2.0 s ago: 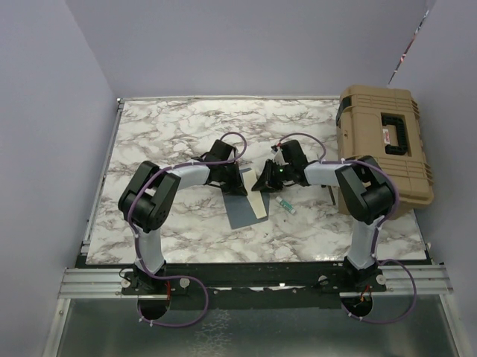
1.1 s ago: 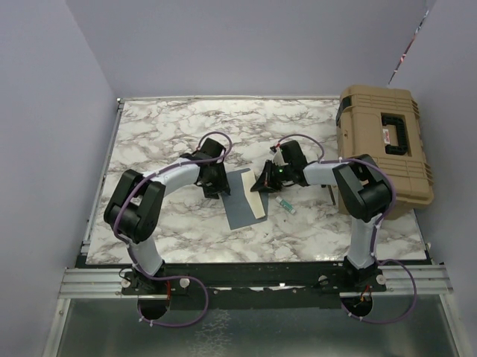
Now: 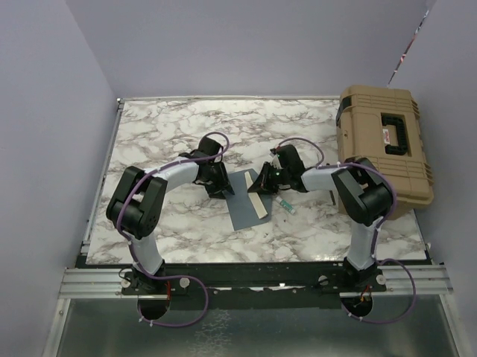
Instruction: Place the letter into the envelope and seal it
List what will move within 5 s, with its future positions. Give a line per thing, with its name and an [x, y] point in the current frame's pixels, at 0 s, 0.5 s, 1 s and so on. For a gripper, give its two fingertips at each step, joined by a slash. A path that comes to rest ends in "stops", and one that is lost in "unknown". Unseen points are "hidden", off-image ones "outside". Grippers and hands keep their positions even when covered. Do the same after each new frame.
green and white glue stick: [285, 205] [285, 205] [285, 205] [291, 204] [299, 199] stops
robot's left gripper: [226, 198]/[234, 194] [228, 198]/[237, 193] [226, 201]/[239, 193] [237, 208]/[244, 204] [237, 207]/[246, 202] [233, 200]/[243, 194] [234, 198]/[243, 194] [233, 198]/[243, 193] [234, 200]/[243, 195] [237, 201]/[243, 197] [233, 199]/[241, 195]
robot's right gripper: [248, 191]/[249, 191] [253, 187]/[263, 189] [261, 196]/[267, 197] [264, 205]/[266, 205] [262, 197]/[270, 197] [255, 183]/[263, 184] [249, 184]/[256, 185] [248, 184]/[255, 185] [256, 194]/[265, 196] [253, 199]/[262, 201] [262, 185]/[275, 186]

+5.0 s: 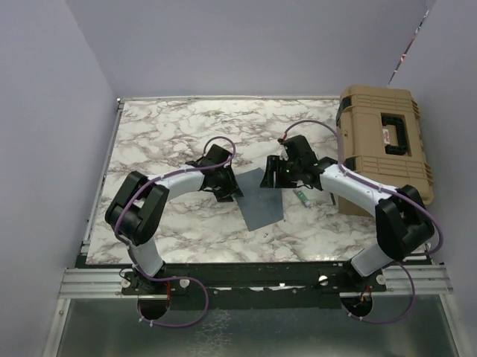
green and white glue stick: [302, 197] [303, 198] [303, 198] [292, 177] [275, 143] [267, 136] [264, 141] [260, 146] [259, 149] [258, 152] [257, 158]
robot's left gripper: [233, 199]/[241, 195] [209, 182]/[226, 176] [198, 169]/[220, 160] [192, 161]/[214, 152] [246, 142]/[264, 143] [263, 138]/[269, 140] [265, 149]/[266, 150] [261, 152]/[262, 153] [261, 155]/[261, 157] [259, 157]/[260, 159] [257, 162]/[258, 163]
robot's right gripper: [262, 185]/[276, 186] [292, 188]/[313, 184] [294, 195]/[307, 192] [298, 187]/[301, 187] [276, 131]/[279, 131] [264, 126]/[265, 127] [264, 132]/[271, 135] [263, 142]/[270, 145] [261, 143]/[267, 146] [259, 146]/[263, 148] [261, 151]/[262, 151]

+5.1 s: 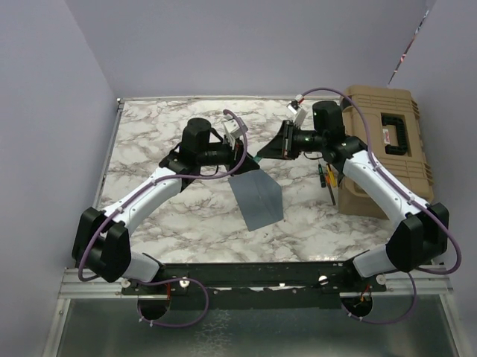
green and white glue stick: [256, 159] [245, 173] [243, 171] [243, 165] [244, 158] [247, 139] [247, 125] stops
robot's left gripper: [257, 164]/[258, 165] [248, 180]/[249, 181] [247, 168]/[248, 169] [248, 164]/[249, 165] [248, 162]/[249, 163] [251, 142]/[253, 143] [253, 130]/[254, 130] [252, 126]/[253, 125] stops
robot's right gripper: [261, 153]/[263, 153] [288, 126]/[290, 126] [294, 167]/[297, 167] [295, 172]/[299, 172] [292, 173]/[302, 173] [275, 154]/[289, 152] [252, 152]/[261, 146] [246, 137]/[253, 136] [245, 136]/[254, 134] [245, 132]/[251, 131] [246, 134]/[249, 133]

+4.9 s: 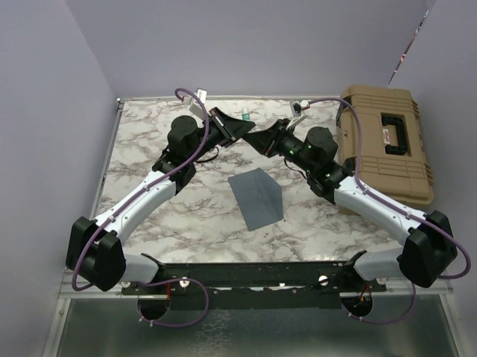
green and white glue stick: [247, 120] [247, 126] [248, 131] [254, 125] [254, 118] [250, 114] [250, 117] [251, 119] [252, 120] [253, 122] [248, 117]
robot's left gripper: [253, 124]/[254, 124] [248, 126]/[258, 123] [255, 125]/[256, 124] [264, 115]/[265, 116] [265, 110]/[266, 112] [262, 106]/[263, 107] [262, 108]/[263, 110] [261, 112]/[262, 114] [261, 111]/[262, 113] [266, 117]/[267, 119] [257, 108]/[258, 109]
robot's right gripper: [246, 134]/[248, 133] [246, 139]/[248, 137] [246, 143]/[248, 142] [254, 135]/[253, 135] [266, 130]/[254, 134] [260, 137]/[271, 126] [244, 133]/[253, 123] [246, 130]/[255, 122] [248, 129]/[249, 128] [255, 135]/[255, 135] [266, 128]/[272, 116]

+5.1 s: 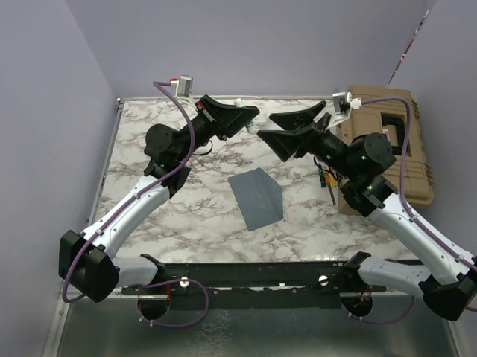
green and white glue stick: [247, 116] [247, 118] [249, 120] [248, 118] [243, 110] [237, 103] [238, 102] [245, 102] [254, 103] [261, 108] [259, 118]
robot's left gripper: [257, 107]/[257, 108] [257, 110]/[257, 110] [257, 109]/[258, 109] [267, 127]/[267, 131] [266, 140]/[265, 144] [248, 93]/[248, 92] [249, 94]/[249, 91] [248, 93]/[248, 90] [230, 99]/[235, 90] [247, 110]/[248, 101] [248, 110]/[248, 106]
robot's right gripper: [260, 130]/[270, 115] [241, 131]/[251, 121] [246, 128]/[248, 127] [245, 149]/[245, 147] [246, 160]/[246, 153] [252, 135]/[269, 112] [238, 119]/[254, 100] [241, 102]/[243, 100] [256, 105]/[259, 102] [263, 113]/[265, 110] [262, 119]/[264, 116]

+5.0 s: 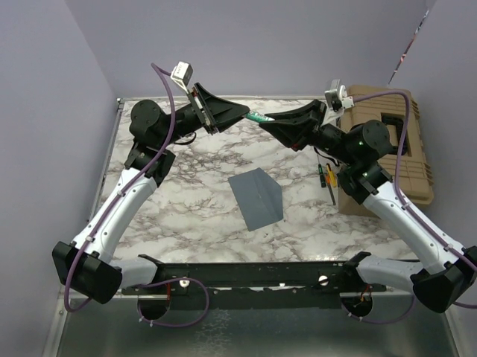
robot's left gripper: [248, 110]/[248, 107] [249, 115]/[249, 112] [249, 119]/[249, 118] [248, 114]/[248, 113] [248, 115]/[248, 114] [249, 116]/[249, 115] [252, 123]/[246, 110] [236, 174]/[240, 171] [243, 179]/[244, 178] [246, 182]/[246, 182] [246, 185]/[246, 185]
robot's right gripper: [263, 119]/[264, 116] [260, 124]/[261, 121] [258, 131]/[264, 111] [249, 130]/[254, 112] [247, 129]/[252, 112] [246, 126]/[249, 114] [249, 120]/[251, 114] [263, 160]/[266, 159] [257, 191]/[260, 189] stops

